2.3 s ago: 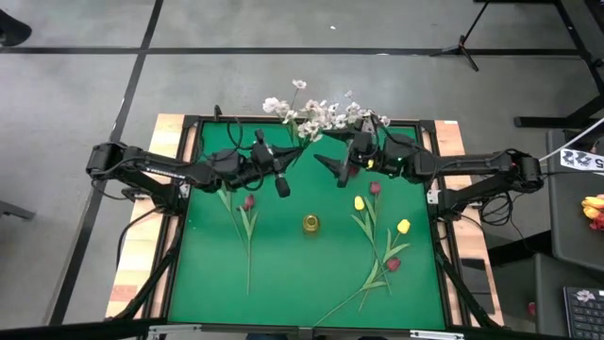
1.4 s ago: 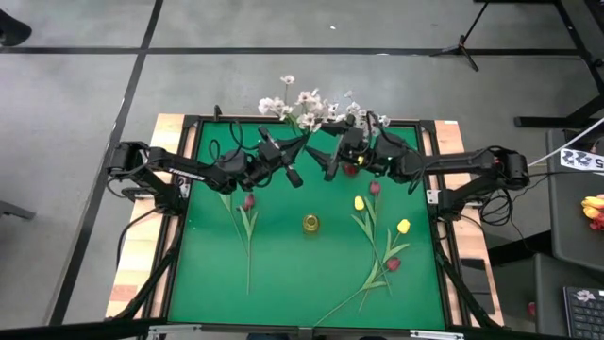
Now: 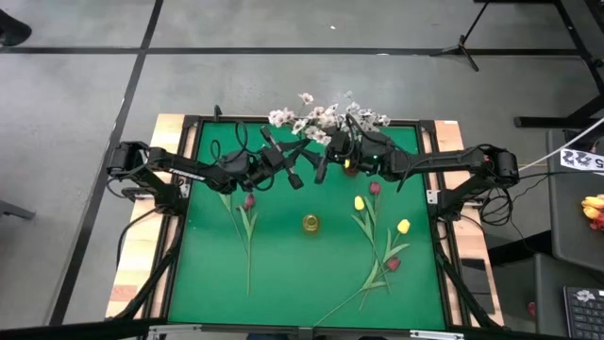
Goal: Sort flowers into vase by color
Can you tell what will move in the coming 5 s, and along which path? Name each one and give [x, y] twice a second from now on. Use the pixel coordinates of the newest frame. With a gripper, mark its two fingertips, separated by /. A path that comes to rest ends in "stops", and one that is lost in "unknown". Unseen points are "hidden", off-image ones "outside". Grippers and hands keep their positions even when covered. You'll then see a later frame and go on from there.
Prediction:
white blossom sprig: [302, 126] [302, 126] [308, 115] [308, 115] [308, 115] [338, 114] [347, 132] [344, 142] [346, 134] stops
robot's left gripper: [308, 140]/[309, 141] [308, 140]/[309, 141] [308, 140]/[309, 141] [307, 140]/[314, 152] [301, 138]/[311, 155] stops
robot's right gripper: [295, 146]/[300, 131] [298, 137]/[301, 133] [300, 135]/[300, 134] [300, 135]/[301, 134] [302, 133]/[302, 133] [327, 131]/[327, 130] [345, 158]/[345, 157] [343, 155]/[344, 155] [344, 148]/[345, 147] stops

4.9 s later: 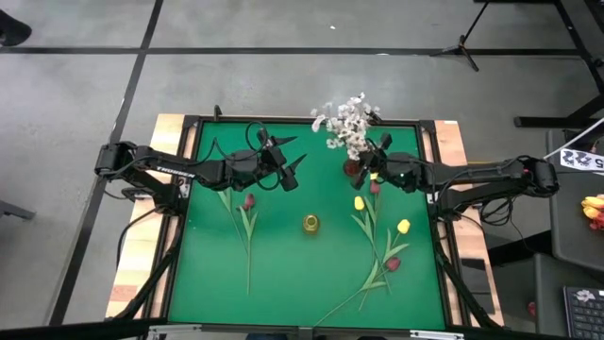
white blossom sprig: [355, 123] [355, 123] [356, 123] [360, 123] [364, 123] [369, 124] stops
robot's left gripper: [297, 138]/[306, 154] [296, 135]/[305, 150] [296, 135]/[305, 150] [295, 134]/[305, 149] [294, 131]/[304, 146] [294, 131]/[304, 146] [294, 131]/[304, 146] [294, 131]/[303, 147] [287, 141]/[296, 157] [267, 174]/[278, 185] [251, 197]/[264, 203]
robot's right gripper: [348, 149]/[348, 148] [351, 148]/[351, 147] [354, 151]/[354, 150] [352, 153]/[353, 152] [352, 153]/[353, 152] [350, 158]/[357, 151] [355, 157]/[362, 149] [362, 158]/[368, 150] [371, 160]/[377, 152] stops

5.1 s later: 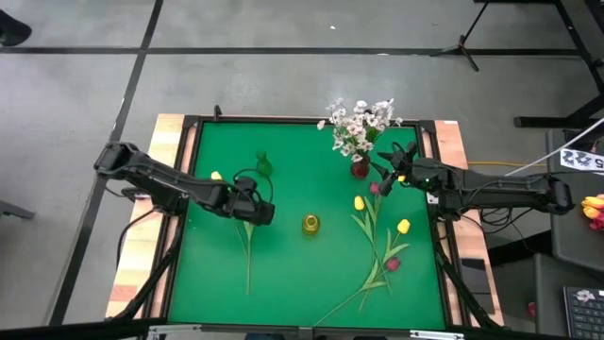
robot's left gripper: [250, 201]/[264, 206] [246, 213]/[261, 217] [244, 210]/[258, 214] [249, 210]/[254, 211] [251, 210]/[251, 211] [257, 202]/[257, 202] [256, 210]/[256, 210] [249, 214]/[254, 217] [246, 208]/[258, 213] stops

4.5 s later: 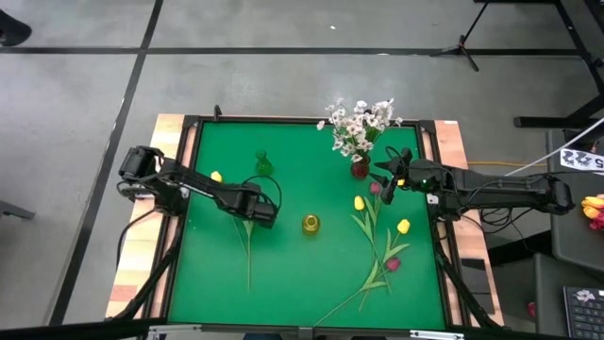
red tulip: [249, 231] [248, 230] [247, 228] [248, 223] [264, 195] [284, 153] [285, 151] [285, 152] [285, 153] [285, 148] [285, 141]
yellow tulip: [227, 205] [222, 204] [216, 203] [209, 205] stops
robot's left gripper: [247, 210]/[256, 213] [248, 210]/[253, 212] [250, 212]/[254, 214] [254, 210]/[254, 210] [270, 180]/[270, 180] [288, 150]/[288, 150] [289, 147]/[289, 147] [288, 148]/[288, 148] [288, 147]/[288, 148] [288, 150]/[290, 153] [271, 131]/[283, 147]
robot's right gripper: [370, 174]/[374, 165] [370, 174]/[374, 166] [369, 175]/[374, 166] [366, 179]/[370, 170] [361, 181]/[362, 171] [334, 180]/[333, 169] [300, 182]/[300, 166] [284, 174]/[285, 156] [283, 162]/[283, 160] [284, 159]/[284, 159] [285, 149]/[285, 148]

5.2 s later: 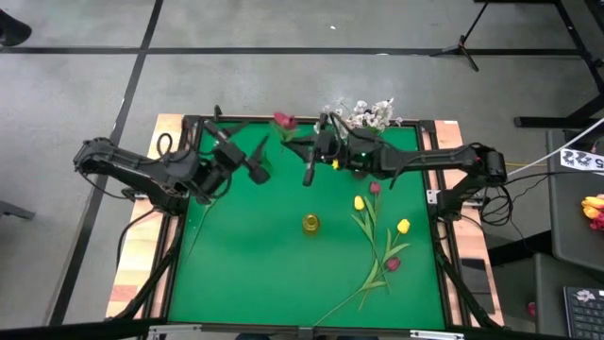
white blossom sprig: [349, 129] [349, 129] [349, 129] [349, 130] [350, 130] [350, 130] [350, 130] [350, 130] [349, 131] [351, 136] [359, 149]
red tulip: [285, 138] [277, 132] [268, 126] [261, 121] [259, 124] [258, 126] [258, 131] [256, 134] [251, 127] stops
robot's left gripper: [254, 119]/[269, 134] [231, 107]/[247, 121] [210, 101]/[227, 113] [202, 106]/[217, 115] [201, 108]/[216, 116] [200, 109]/[215, 117] [200, 109]/[215, 117] [200, 109]/[215, 117] [200, 109]/[215, 117] [203, 111]/[218, 119] [211, 117]/[224, 126]
robot's right gripper: [282, 140]/[282, 140] [265, 131]/[265, 130] [261, 125]/[261, 125] [260, 126]/[260, 125] [260, 129]/[260, 129] [259, 133]/[259, 132] [257, 138]/[260, 131] [260, 145]/[264, 136] [272, 156]/[276, 145] [338, 184]/[344, 173] [385, 206]/[396, 201]

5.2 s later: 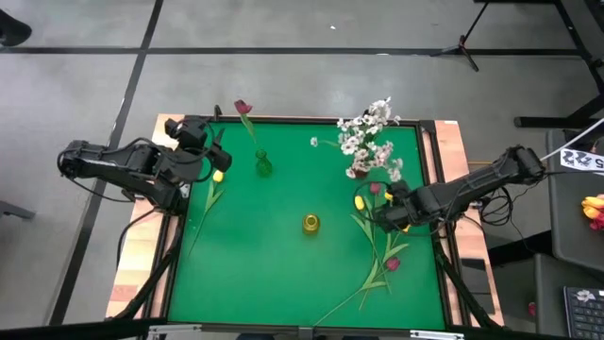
red tulip: [374, 217] [374, 217] [374, 217] [375, 218] [376, 220] [372, 213] [360, 208] [330, 191] [306, 173] [289, 165] [264, 146]
robot's right gripper: [385, 212]/[396, 209] [373, 211]/[383, 209] [373, 208]/[383, 207] [372, 211]/[379, 210] [378, 211]/[378, 211] [370, 204]/[370, 204] [356, 200]/[356, 200] [328, 189]/[328, 189] [304, 170]/[304, 170] [285, 158]/[285, 158] [264, 138]/[264, 138]

